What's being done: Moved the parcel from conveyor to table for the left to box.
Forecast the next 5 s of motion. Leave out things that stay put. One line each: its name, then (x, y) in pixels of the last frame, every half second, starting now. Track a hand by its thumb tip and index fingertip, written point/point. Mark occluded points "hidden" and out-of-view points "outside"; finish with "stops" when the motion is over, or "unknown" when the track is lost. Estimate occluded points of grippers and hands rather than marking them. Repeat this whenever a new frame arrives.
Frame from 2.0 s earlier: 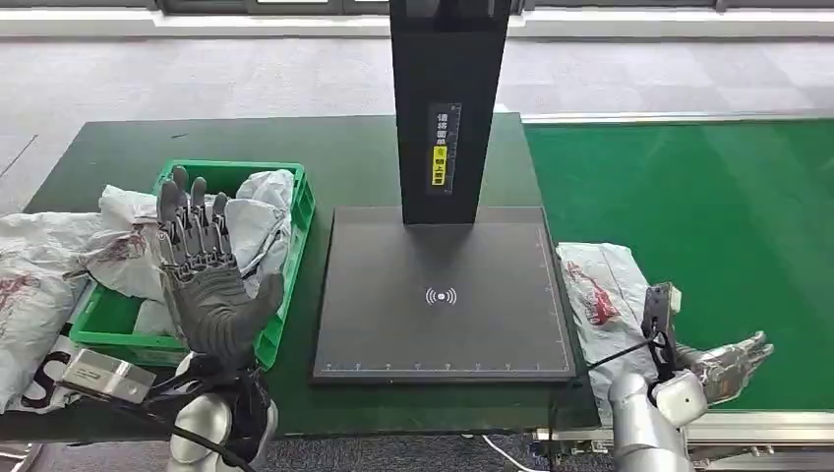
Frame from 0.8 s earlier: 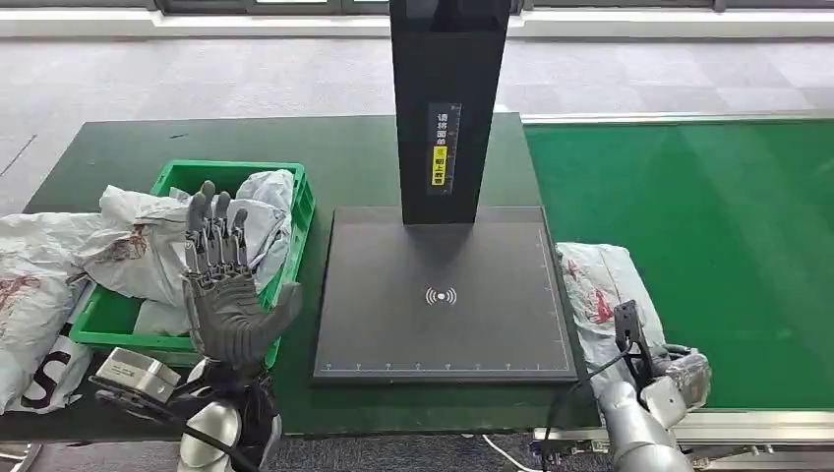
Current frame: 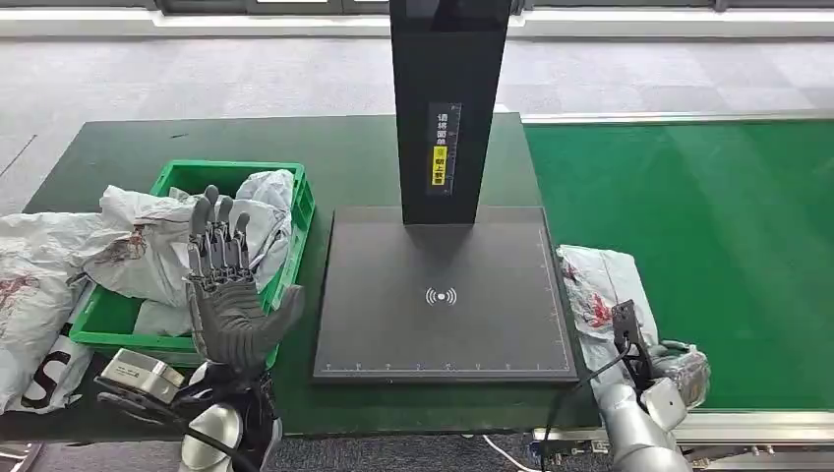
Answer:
white plastic parcel with red print: (614, 323) (614, 323) (614, 323) (614, 322) (611, 316) (609, 313) (608, 313) (605, 315) (601, 316) stops
right robot hand: (639, 339)/(665, 344) (639, 339)/(663, 344) (639, 339)/(663, 344) (639, 336)/(670, 339) (628, 322)/(684, 323) (621, 312)/(692, 312) (615, 310)/(681, 312) (603, 310)/(659, 315) (597, 308)/(642, 317) (594, 303)/(624, 318) (594, 300)/(624, 314)

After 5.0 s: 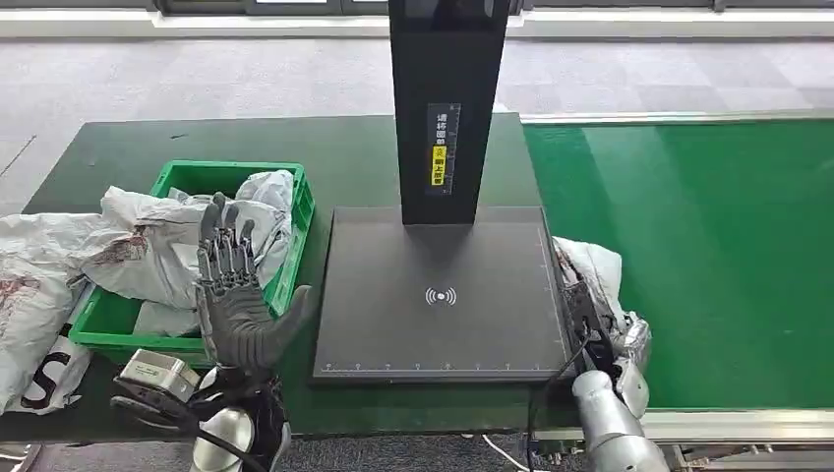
white plastic parcel with red print: (597, 316) (662, 222) (584, 153) (452, 216) (433, 244) (427, 253) (419, 265) (419, 276) (424, 286) (428, 296) (430, 304)
left robot hand: (306, 288)/(250, 220) (306, 293)/(250, 227) (313, 293)/(261, 223) (317, 292)/(266, 222) (322, 293)/(272, 224) (327, 295)/(277, 227) (334, 296)/(284, 231) (352, 293)/(300, 226) (375, 287)/(322, 216) (395, 280)/(345, 209) (403, 271)/(372, 212)
right robot hand: (594, 300)/(624, 314) (672, 279)/(714, 275) (616, 237)/(652, 213) (496, 257)/(519, 235) (474, 269)/(495, 250) (473, 271)/(495, 250) (470, 272)/(496, 247) (510, 270)/(547, 229) (579, 266)/(632, 201) (645, 266)/(714, 178) (699, 278)/(783, 173)

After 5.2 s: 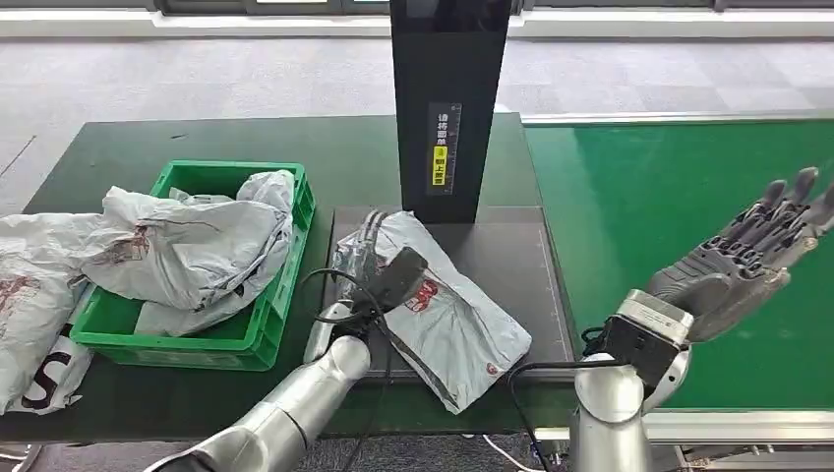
white plastic parcel with red print: (431, 308) (446, 323) (447, 325) (446, 315) (425, 250) (379, 169) (307, 145) (189, 135) (155, 185) (150, 198) (157, 209)
left robot hand: (407, 267)/(383, 213) (440, 297)/(435, 261) (444, 310)/(434, 293) (439, 302)/(429, 285) (406, 241)/(393, 218) (352, 166)/(334, 136) (287, 143)/(260, 116) (180, 133)/(148, 114) (146, 179)/(114, 167) (133, 186)/(84, 165) (125, 184)/(49, 155)
right robot hand: (721, 283)/(811, 171) (661, 229)/(813, 175) (648, 216)/(809, 177) (652, 217)/(812, 181) (658, 219)/(817, 187) (667, 222)/(826, 194) (674, 223)/(824, 201) (684, 225)/(813, 213) (680, 227)/(818, 211) (671, 226)/(821, 204) (661, 227)/(809, 205)

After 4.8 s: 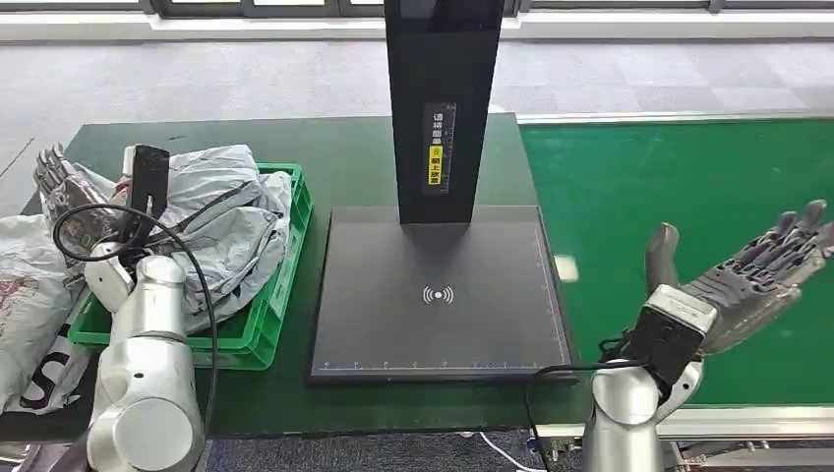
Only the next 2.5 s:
left robot hand: (125, 185)/(59, 149) (124, 183)/(35, 164) (123, 181)/(12, 179) (133, 175)/(17, 183) (201, 197)/(109, 148) (270, 235)/(194, 154)
right robot hand: (666, 226)/(818, 203) (653, 229)/(795, 207) (641, 232)/(772, 210) (625, 236)/(749, 210) (565, 240)/(672, 197) (543, 241)/(633, 188)

